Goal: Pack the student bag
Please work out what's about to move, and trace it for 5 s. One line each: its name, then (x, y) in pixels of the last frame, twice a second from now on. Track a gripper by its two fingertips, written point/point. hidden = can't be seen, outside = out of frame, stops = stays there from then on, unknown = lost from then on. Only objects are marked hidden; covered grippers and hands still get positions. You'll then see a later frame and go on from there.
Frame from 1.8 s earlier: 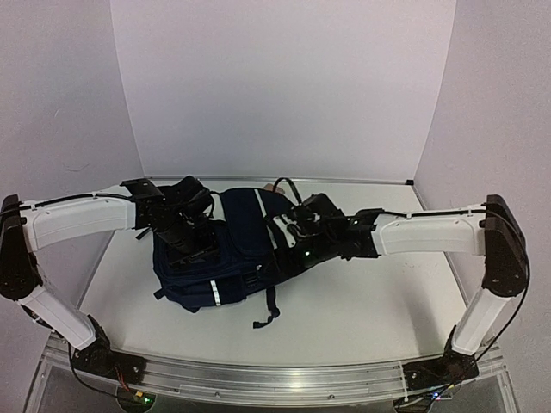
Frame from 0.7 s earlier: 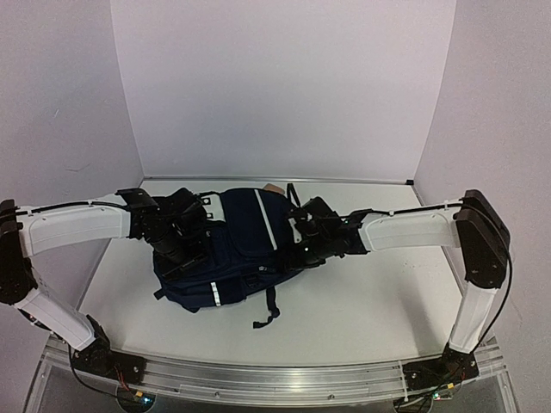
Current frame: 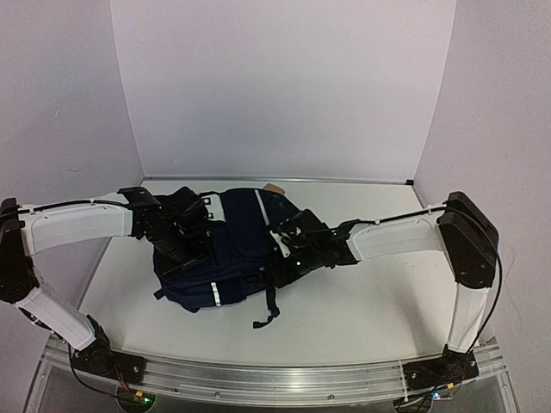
navy blue backpack: (229, 247) (229, 247) (229, 247) (229, 247) (229, 247) (227, 248) (224, 250) (222, 253) stops
robot's left gripper: (180, 275)/(206, 262) (180, 275)/(206, 262) (180, 274)/(203, 261) (165, 270)/(193, 258) (234, 265)/(261, 277) (233, 272)/(234, 273) (203, 271)/(204, 271) (220, 269)/(235, 286) (237, 275)/(245, 288) (224, 281)/(225, 282) (213, 277)/(216, 281)
robot's right gripper: (266, 278)/(284, 269) (264, 277)/(272, 272) (267, 276)/(268, 276) (286, 273)/(286, 273) (278, 274)/(278, 274) (289, 271)/(289, 271) (287, 280)/(287, 280) (271, 281)/(271, 281) (270, 281)/(270, 281) (284, 270)/(284, 270) (299, 251)/(299, 251)

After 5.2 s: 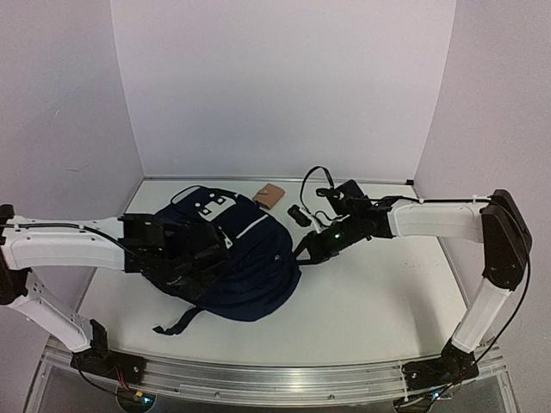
navy blue backpack: (220, 254) (220, 254) (220, 254) (218, 252) (214, 249) (213, 248) (213, 248) (218, 242) (213, 246) (211, 248) (208, 254)
robot's left gripper: (195, 262)/(209, 279) (241, 270)/(256, 291) (245, 264)/(261, 283) (240, 278)/(244, 282) (223, 273)/(224, 273) (219, 261)/(231, 276) (239, 272)/(240, 273) (204, 275)/(207, 279) (239, 257)/(252, 275) (244, 262)/(245, 263) (224, 271)/(225, 272)
robot's right gripper: (290, 263)/(290, 263) (274, 264)/(274, 264) (275, 266)/(275, 266) (278, 262)/(278, 262) (296, 243)/(296, 243) (273, 265)/(273, 265) (275, 261)/(275, 261) (295, 234)/(295, 234) (274, 253)/(274, 253) (280, 248)/(280, 248) (281, 238)/(281, 238)

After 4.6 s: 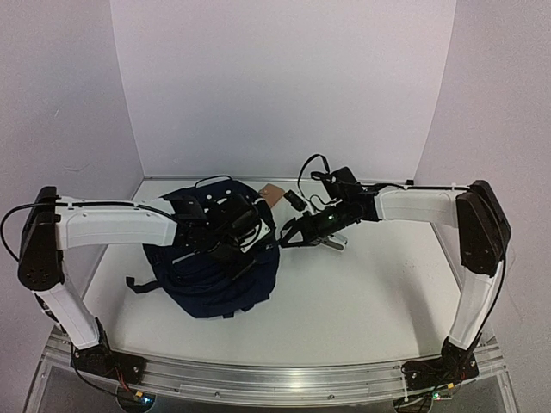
navy blue backpack: (211, 248) (207, 257) (204, 266) stops
robot's left gripper: (242, 262)/(243, 263) (221, 276)/(221, 277) (210, 298)/(211, 299) (210, 297)/(210, 298) (210, 299)/(211, 300) (211, 299)/(211, 300) (214, 299)/(214, 300) (221, 290)/(227, 299) (219, 261)/(239, 278) (190, 240)/(218, 249) (182, 235)/(210, 243)
robot's right gripper: (284, 244)/(284, 244) (279, 238)/(279, 238) (282, 228)/(283, 228) (268, 262)/(272, 256) (265, 284)/(269, 277) (267, 275)/(267, 275) (268, 249)/(268, 249) (268, 241)/(275, 238) (271, 249)/(274, 237) (252, 263)/(248, 243) (255, 273)/(252, 263)

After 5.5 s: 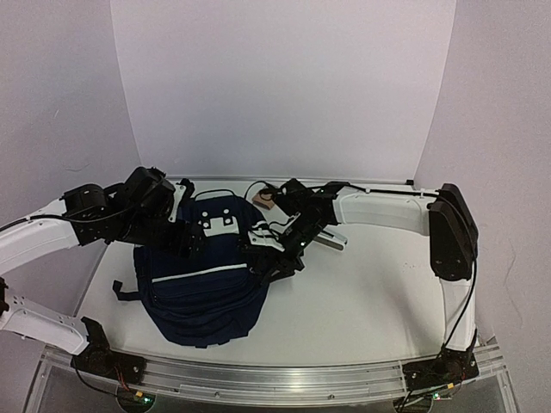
navy blue backpack: (202, 268) (202, 268) (202, 268) (202, 268) (204, 268) (206, 268) (203, 258) (202, 251) (204, 249) stops
robot's left gripper: (177, 236)/(206, 243) (181, 225)/(208, 226) (222, 228)/(239, 232) (224, 226)/(237, 231) (232, 235)/(239, 239) (237, 236)/(237, 237) (230, 218)/(231, 218) (227, 208)/(227, 208) (230, 206)/(230, 205) stops
robot's right gripper: (262, 282)/(258, 270) (258, 275)/(258, 271) (262, 273)/(262, 273) (262, 272)/(262, 272) (262, 272)/(262, 272) (264, 271)/(264, 271) (265, 263)/(265, 263) (245, 267)/(245, 267) (221, 288)/(221, 288) (205, 282)/(205, 282) (189, 291)/(189, 291)

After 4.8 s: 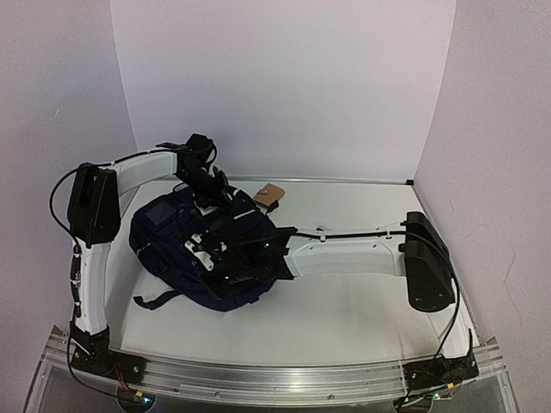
navy blue backpack: (205, 248) (205, 245) (206, 245) (205, 246) (204, 247) (204, 247) (204, 247) (205, 246) (208, 244) (212, 242) (217, 239)
white and grey stapler: (330, 238) (330, 238) hidden hidden (330, 238) (330, 238) (329, 232) (326, 221) (310, 217) (287, 216) (264, 214)
robot's left gripper: (229, 205)/(230, 205) (229, 202)/(230, 201) (219, 206)/(224, 203) (199, 204)/(227, 191) (204, 202)/(232, 192) (216, 228)/(243, 228) (221, 241)/(246, 254) (227, 239)/(233, 243) (230, 227)/(231, 228) (240, 214)/(241, 213) (248, 207)/(249, 207)
robot's right gripper: (200, 281)/(200, 281) (174, 302)/(175, 299) (216, 271)/(233, 244) (305, 221)/(326, 208) (327, 246)/(342, 232) (333, 248)/(342, 240) (334, 244)/(341, 238) (330, 229)/(338, 225) (321, 223)/(329, 222) (277, 224)/(286, 224) (262, 227)/(272, 226)

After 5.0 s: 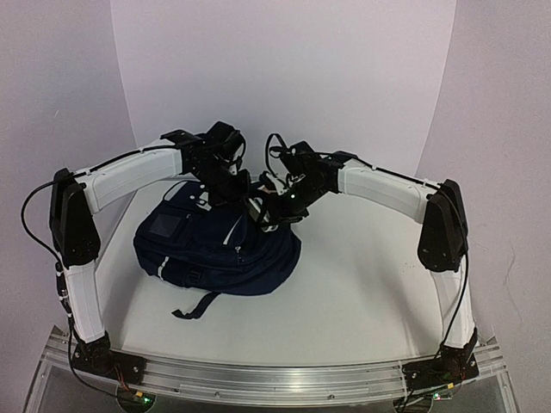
white and grey stapler: (263, 214) (255, 219) (253, 220) hidden hidden hidden hidden hidden hidden hidden hidden
robot's left gripper: (248, 207)/(249, 206) (246, 204)/(247, 204) (247, 204)/(248, 204) (247, 204)/(248, 203) (247, 203)/(248, 203) (247, 203)/(248, 202) (238, 205)/(258, 194) (197, 209)/(221, 192) (188, 215)/(212, 197) (183, 209)/(207, 190) (185, 220)/(211, 205)
robot's right gripper: (259, 225)/(271, 224) (244, 224)/(261, 225) (254, 231)/(265, 231) (275, 215)/(281, 217) (253, 235)/(258, 236) (238, 229)/(245, 231) (273, 217)/(287, 221) (262, 250)/(277, 246) (238, 277)/(251, 273) (233, 276)/(243, 274) (253, 265)/(253, 265)

